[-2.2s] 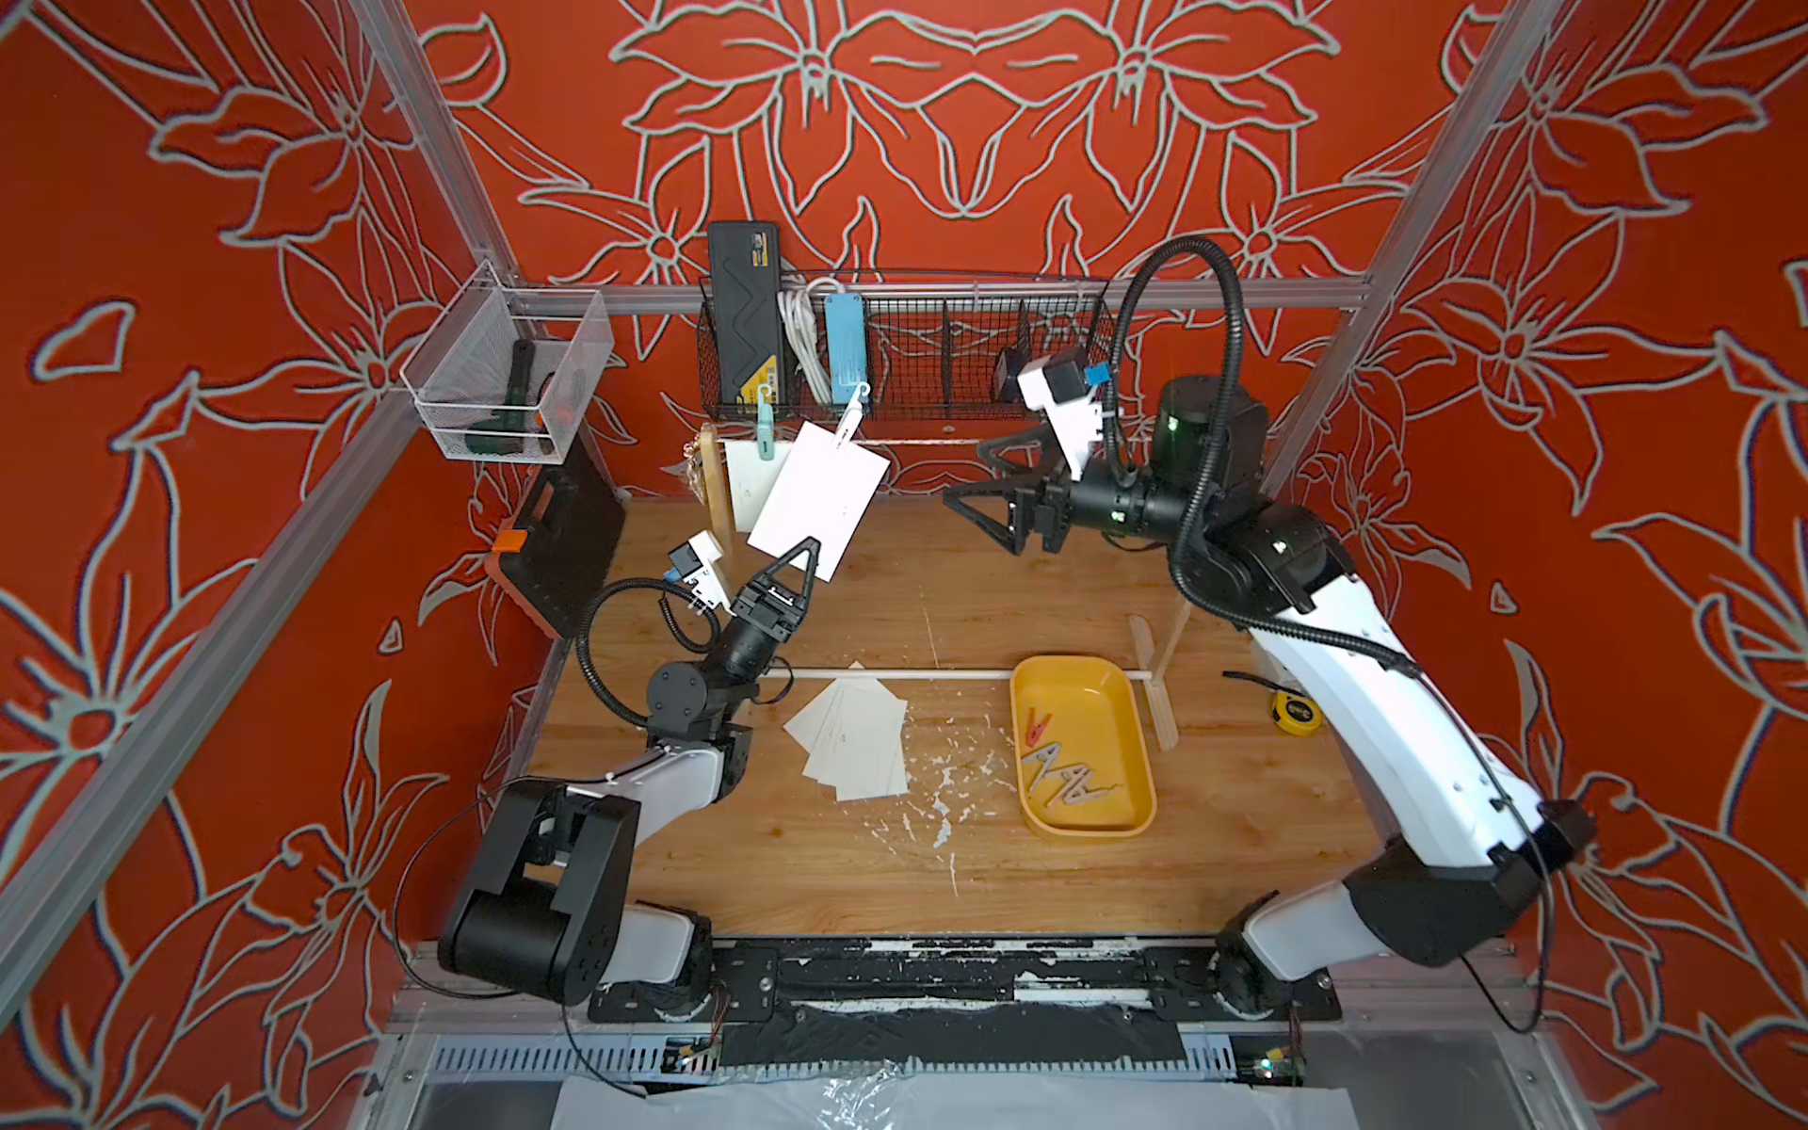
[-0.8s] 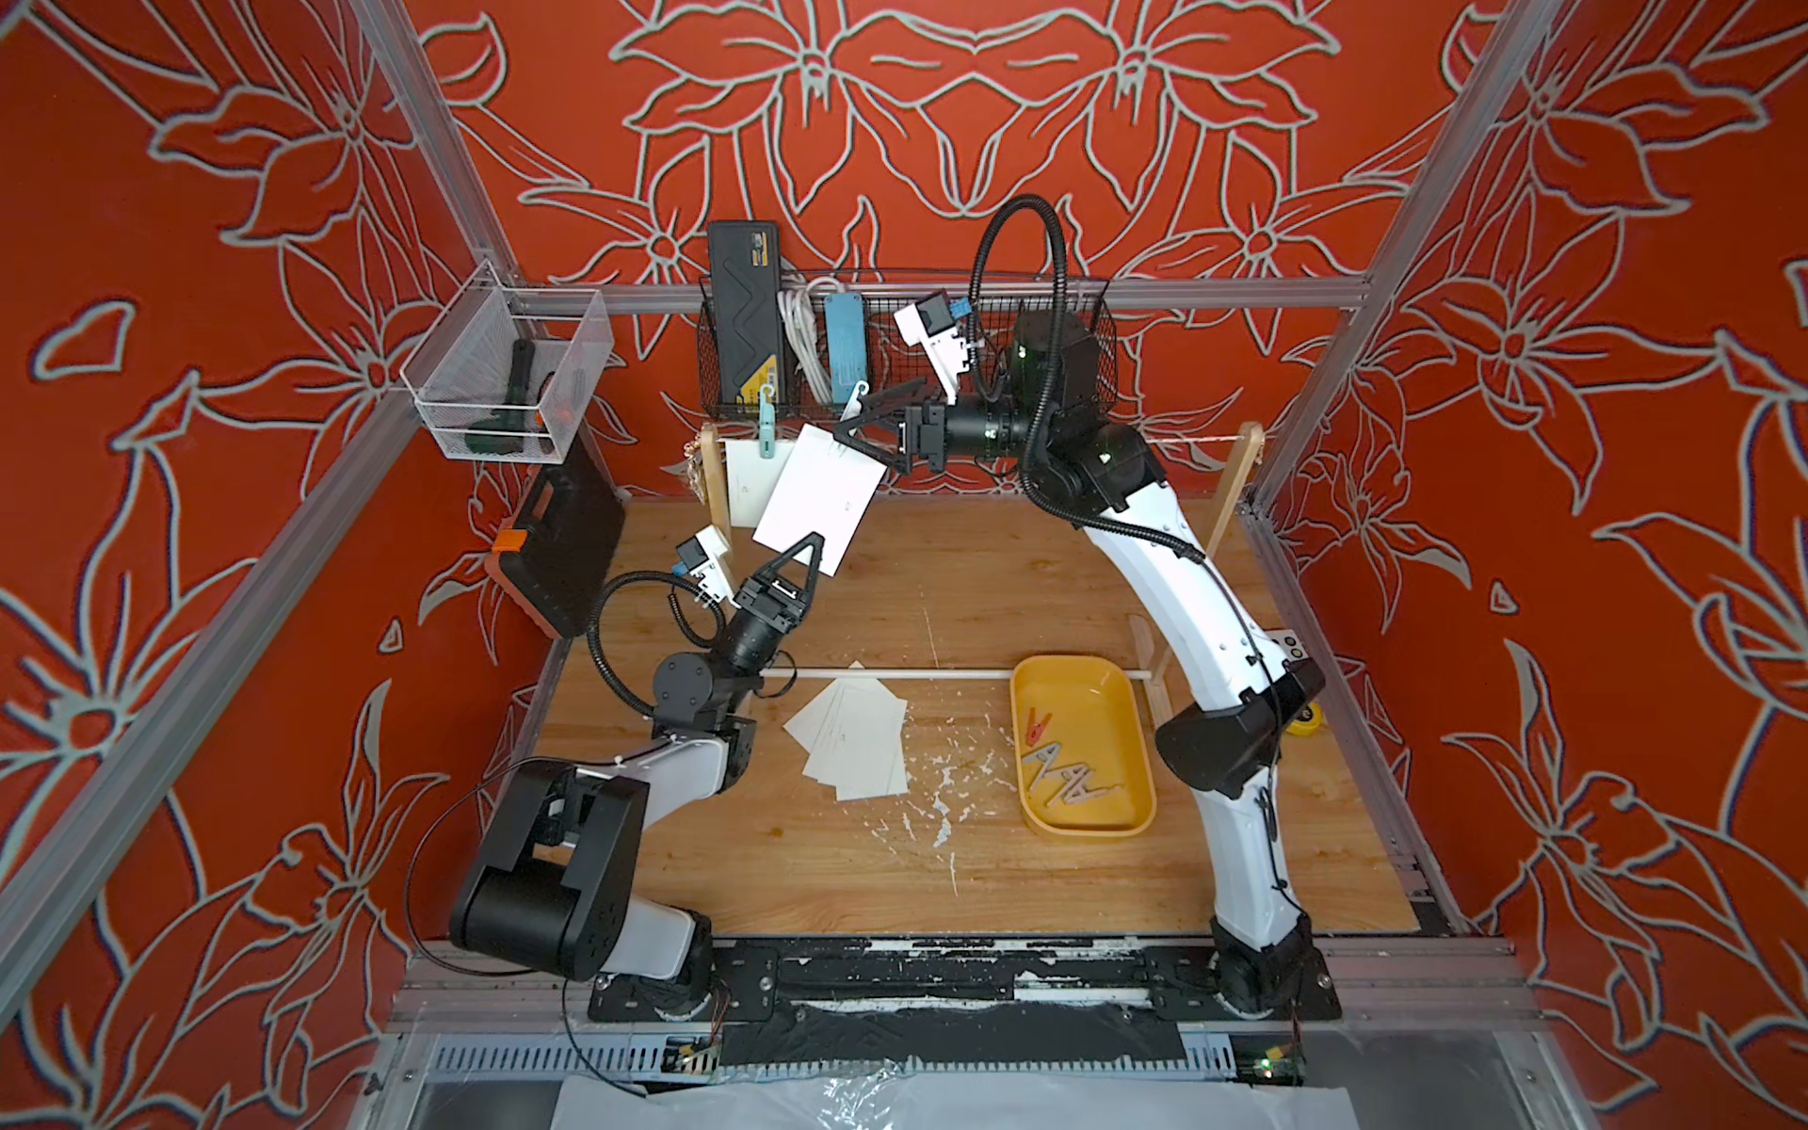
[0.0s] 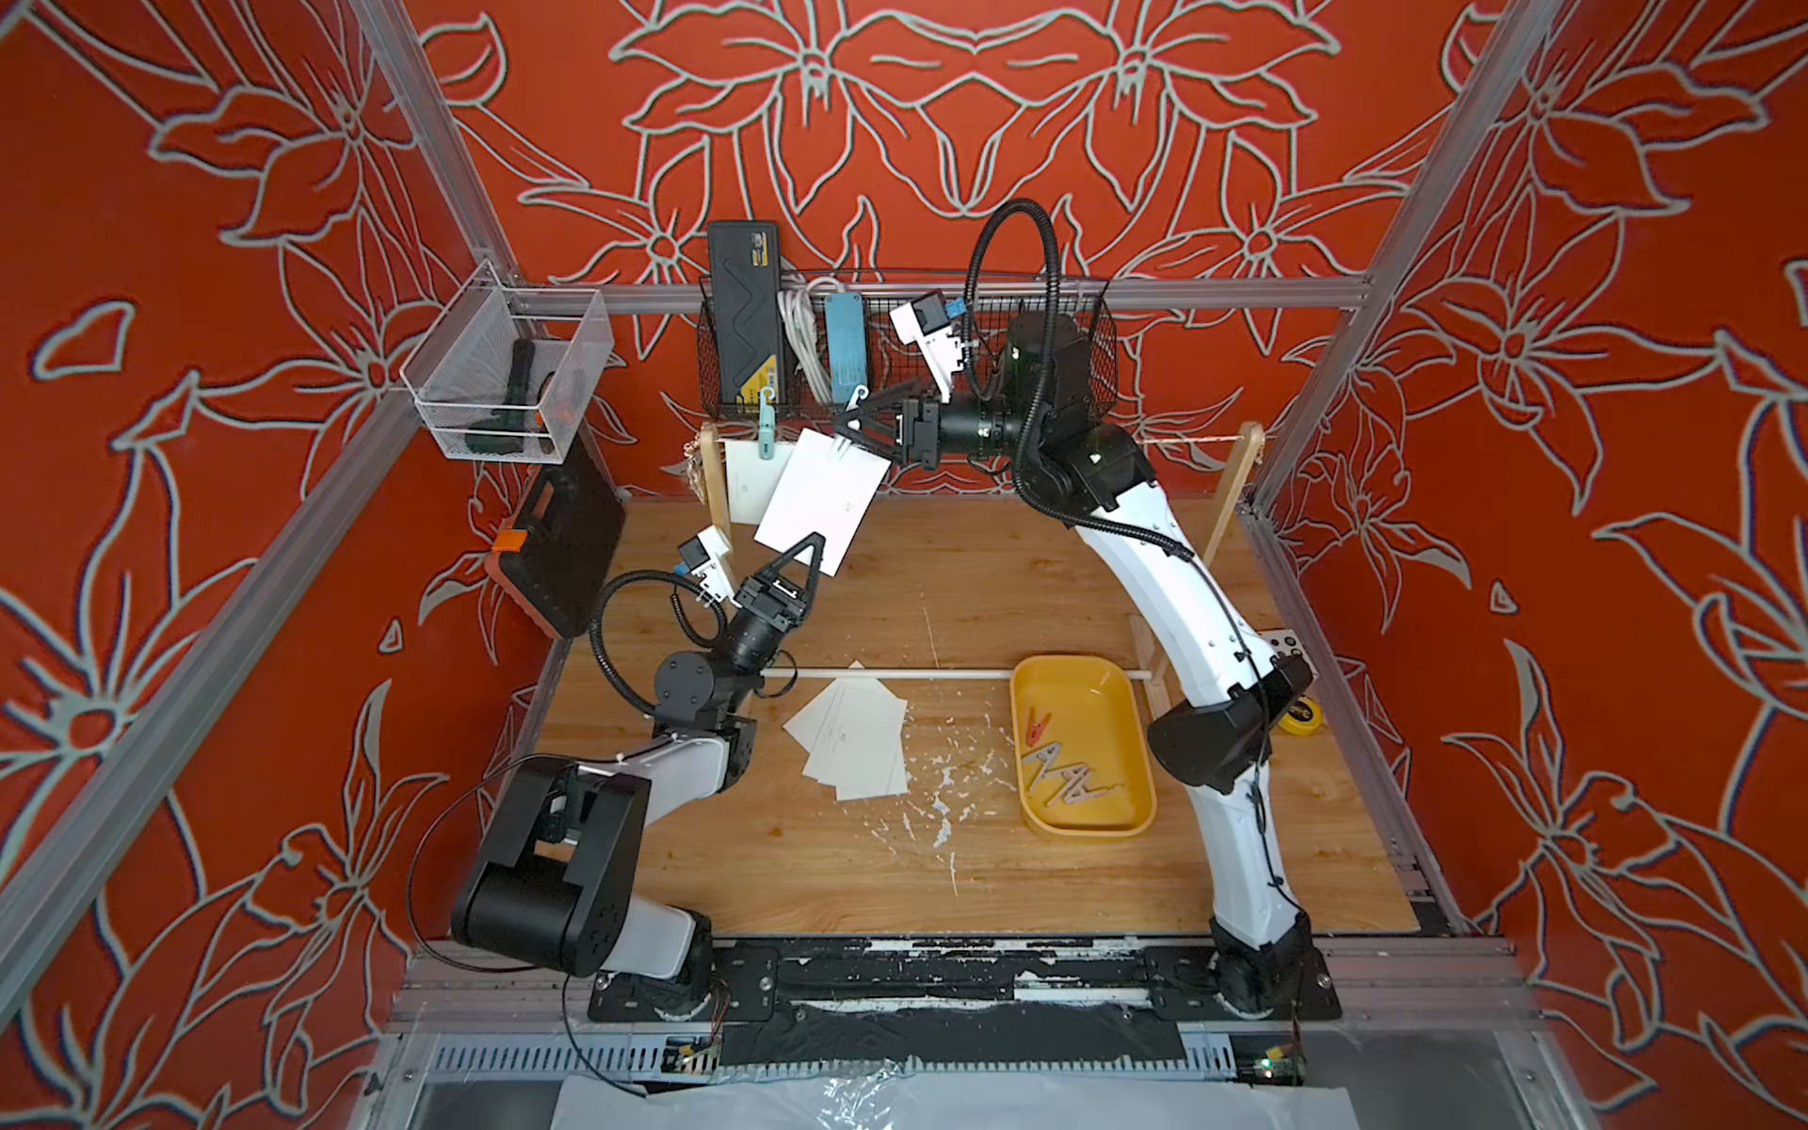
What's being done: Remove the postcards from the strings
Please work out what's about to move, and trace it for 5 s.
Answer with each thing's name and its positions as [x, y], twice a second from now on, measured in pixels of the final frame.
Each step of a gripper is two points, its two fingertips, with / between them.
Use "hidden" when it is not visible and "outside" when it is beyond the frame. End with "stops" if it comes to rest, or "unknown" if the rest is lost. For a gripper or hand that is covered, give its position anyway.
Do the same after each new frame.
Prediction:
white postcard: [822, 503] [822, 503] [825, 504] [827, 516] [833, 546] [849, 595] [862, 656] [861, 704] [855, 721] stops
white clothespin: [850, 418] [850, 418] [850, 418] [850, 416] [860, 406] [895, 393] [969, 444] [1046, 612] [1062, 685] [1070, 718] [1071, 727]
robot's left gripper: [820, 538]/[820, 538] [821, 538]/[821, 538] [822, 539]/[822, 539] [824, 554]/[824, 554] [827, 582]/[827, 582] [839, 634]/[839, 634] [849, 685]/[850, 685] [852, 729]/[853, 728] [837, 756]/[856, 738] [816, 781]/[850, 748] [819, 759]/[849, 731]
robot's right gripper: [835, 422]/[845, 411] [836, 419]/[843, 411] [837, 415]/[844, 408] [839, 411]/[846, 403] [852, 392]/[860, 383] [886, 380]/[895, 371] [960, 436]/[970, 423] [1033, 614]/[1047, 603] [1050, 692]/[1066, 685] [1060, 707]/[1076, 702] [1058, 710]/[1081, 708]

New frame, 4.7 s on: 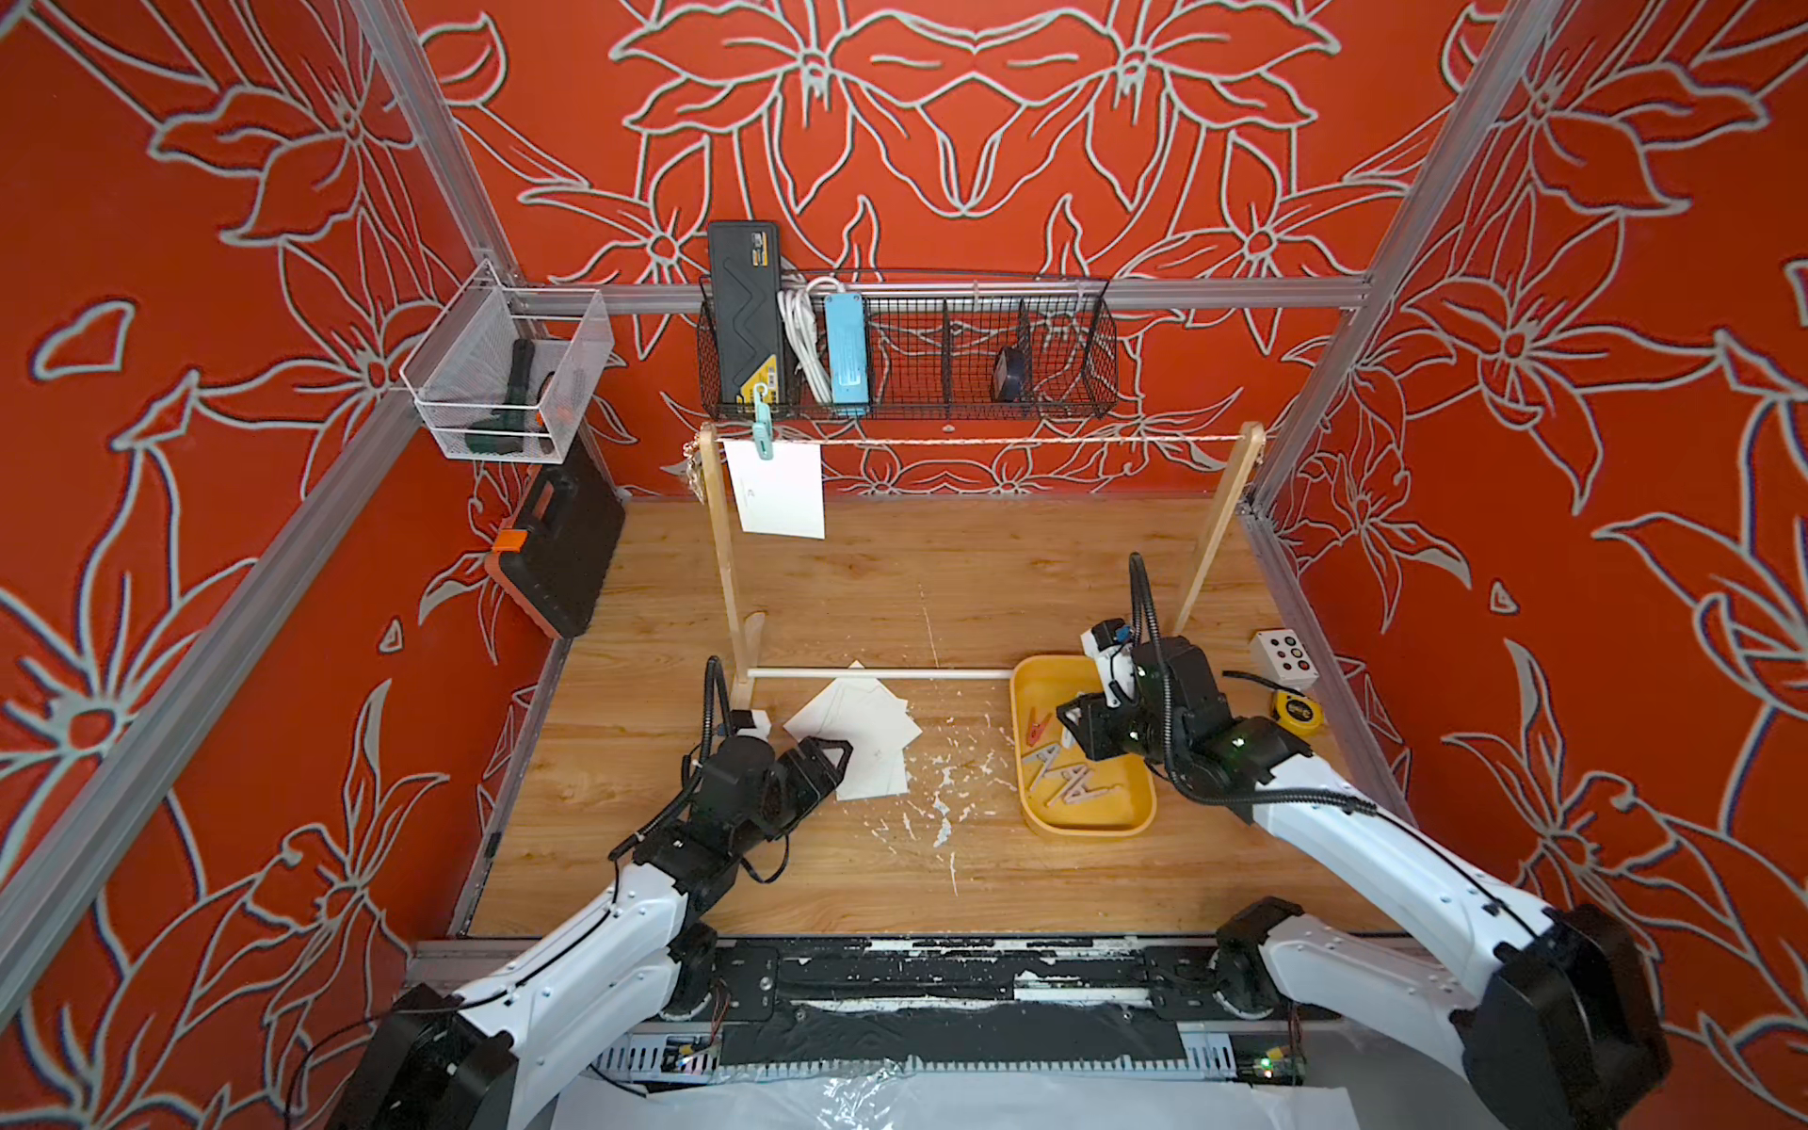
robot's left gripper: [815, 779]/[848, 747] [821, 742]/[851, 717] [830, 687]/[865, 653] [815, 650]/[840, 632] [797, 598]/[815, 594] [790, 546]/[808, 540] [792, 526]/[808, 520] [791, 524]/[803, 525] stops
robot's right gripper: [1060, 711]/[1077, 708] [1054, 713]/[1086, 710] [1044, 667]/[1084, 658] [1017, 650]/[1065, 626] [992, 629]/[1031, 595] [983, 629]/[1019, 592] [983, 626]/[1017, 587] [980, 629]/[1014, 589] [978, 622]/[1012, 581] [946, 574]/[979, 524] [865, 428]/[893, 377]

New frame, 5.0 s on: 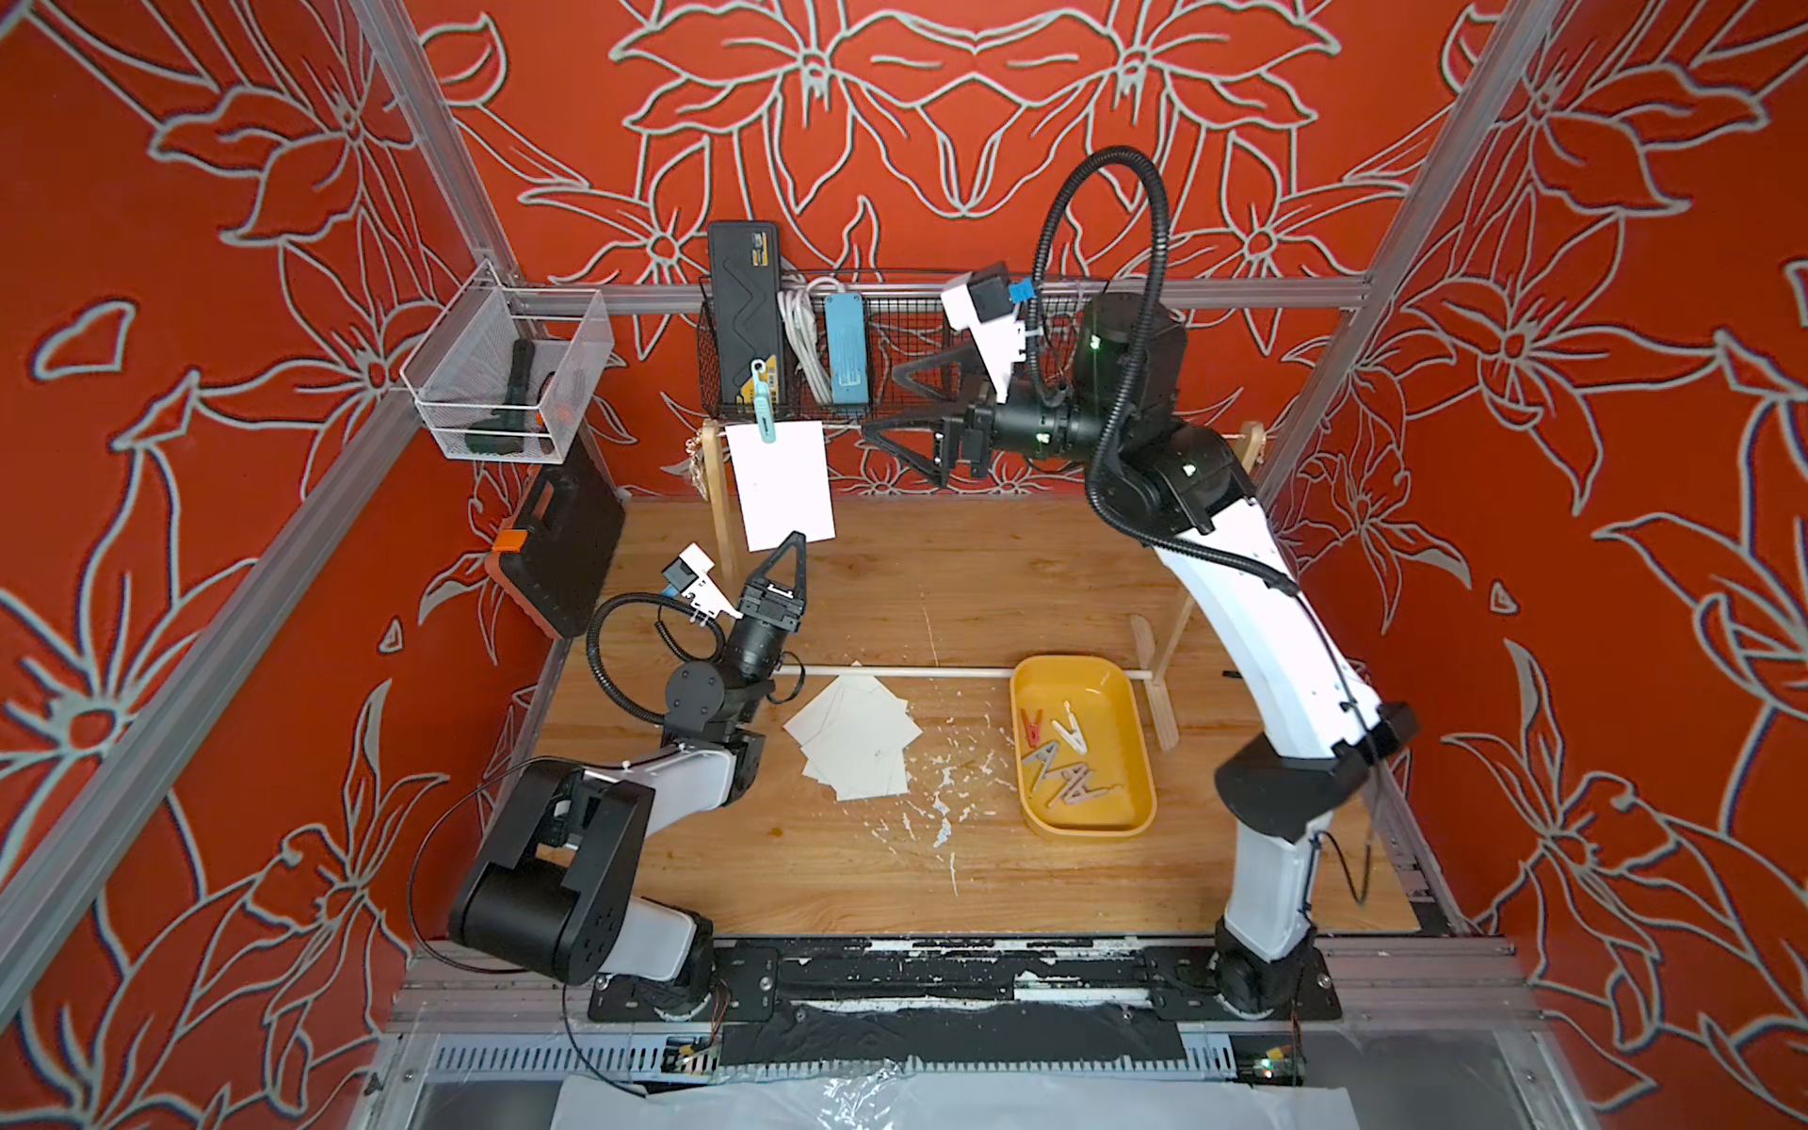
white postcard: [780, 483] [783, 489] [788, 494] [790, 497] [788, 497] [787, 497] [784, 498] [783, 501] [792, 515] [798, 530] [806, 541]
robot's left gripper: [799, 535]/[799, 535] [801, 539]/[802, 539] [808, 547]/[808, 547] [806, 548]/[806, 548] [800, 547]/[801, 547] [799, 547]/[799, 547] [798, 547]/[799, 547] [798, 550]/[798, 549] [802, 570]/[802, 570] [804, 582]/[804, 581] [815, 596]/[815, 596]
robot's right gripper: [865, 428]/[893, 377] [791, 434]/[815, 398] [774, 430]/[797, 392] [772, 428]/[794, 396] [766, 430]/[783, 403] [767, 424]/[779, 405] [769, 421]/[777, 408] [769, 419]/[777, 405] [770, 412]/[779, 399] [773, 405]/[782, 393] [787, 389]/[796, 375]

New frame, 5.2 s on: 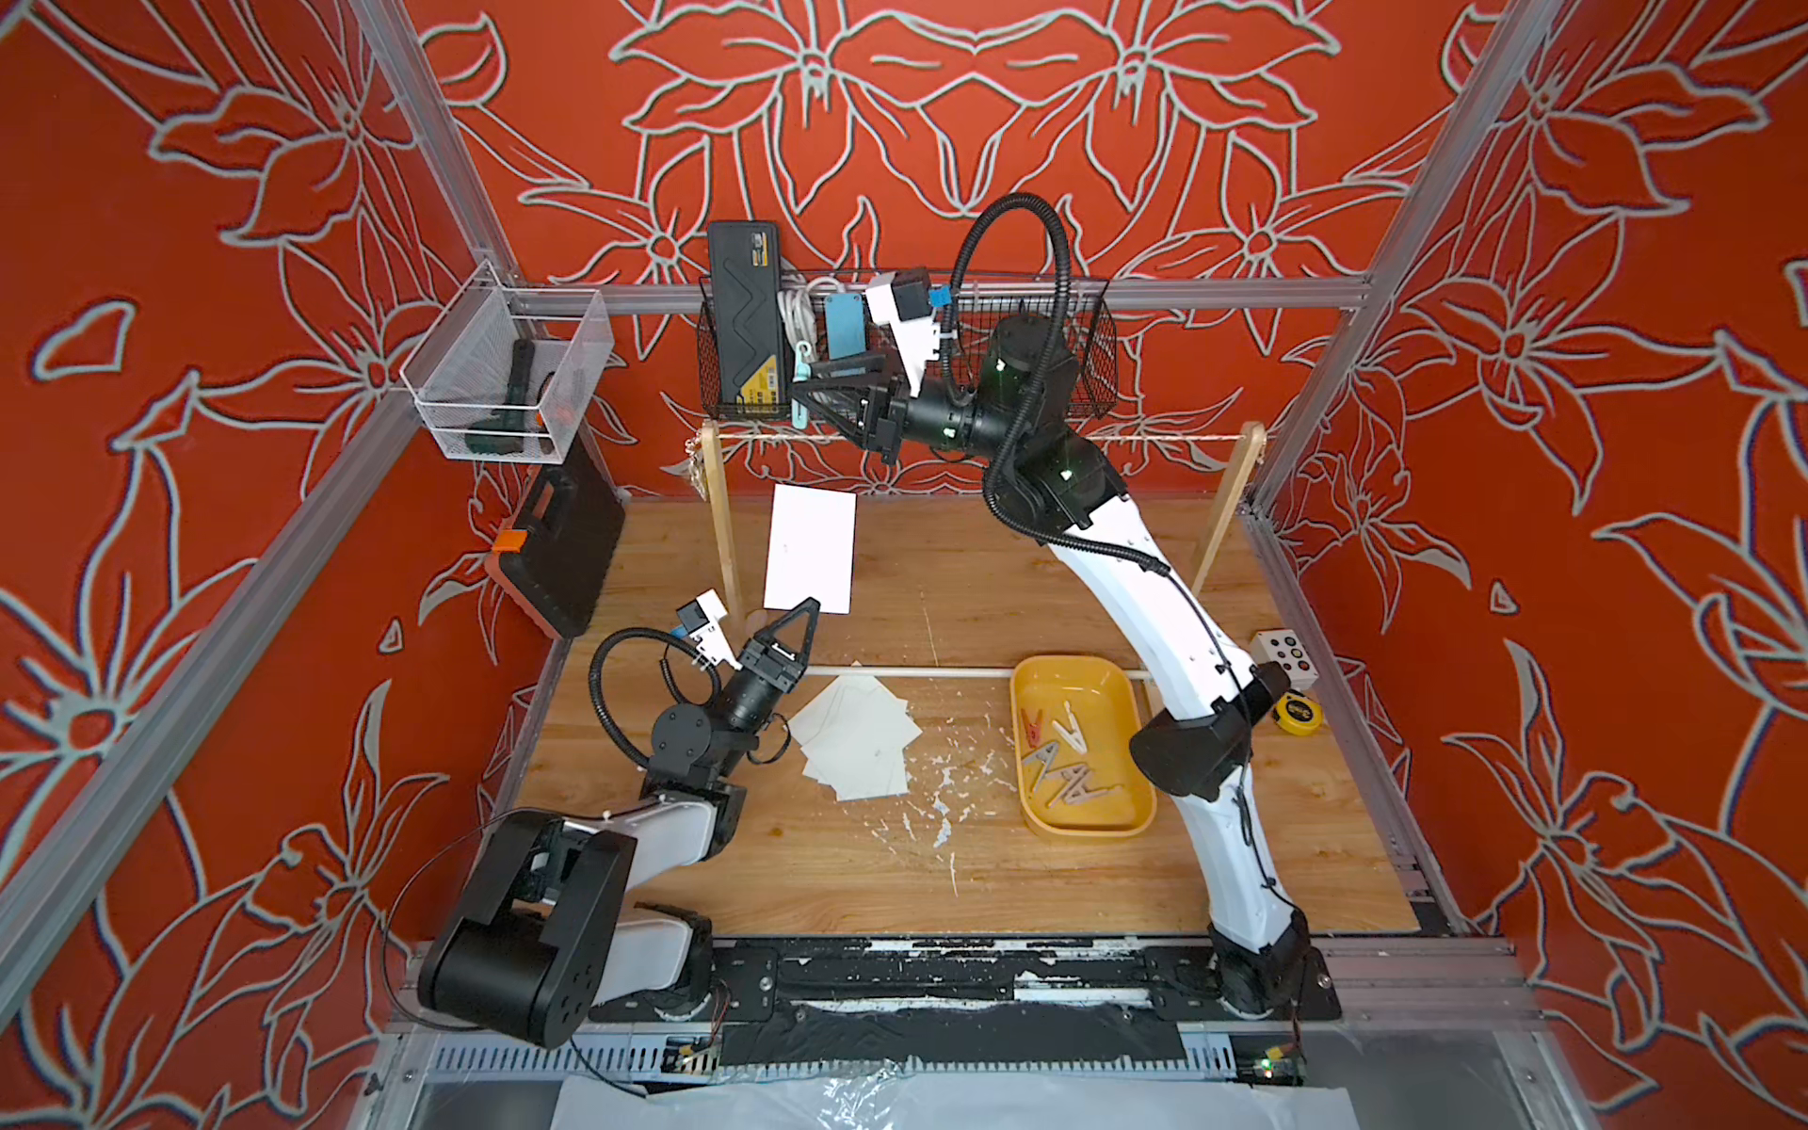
white postcard: [808, 548] [832, 605] [850, 661] [849, 702] [842, 723] stops
teal clothespin: [799, 387] [873, 464] [957, 565] [1027, 674] [1057, 729] [1048, 749] stops
robot's left gripper: [816, 603]/[816, 603] [837, 655]/[837, 655] [850, 705]/[851, 704] [848, 755]/[858, 745] [831, 779]/[855, 752] [822, 786]/[851, 760] [825, 759]/[858, 736] [781, 701]/[836, 677] [675, 660]/[744, 631] [651, 673]/[716, 648] [691, 670]/[756, 658]
robot's right gripper: [797, 385]/[805, 371] [846, 440]/[854, 421] [959, 572]/[969, 551] [1016, 695]/[1030, 679] [1049, 722]/[1067, 714] [1046, 739]/[1066, 734] [1034, 742]/[1086, 731] [1111, 677]/[1185, 681] [1246, 665]/[1325, 703] [1238, 654]/[1313, 679] [1205, 658]/[1279, 677]

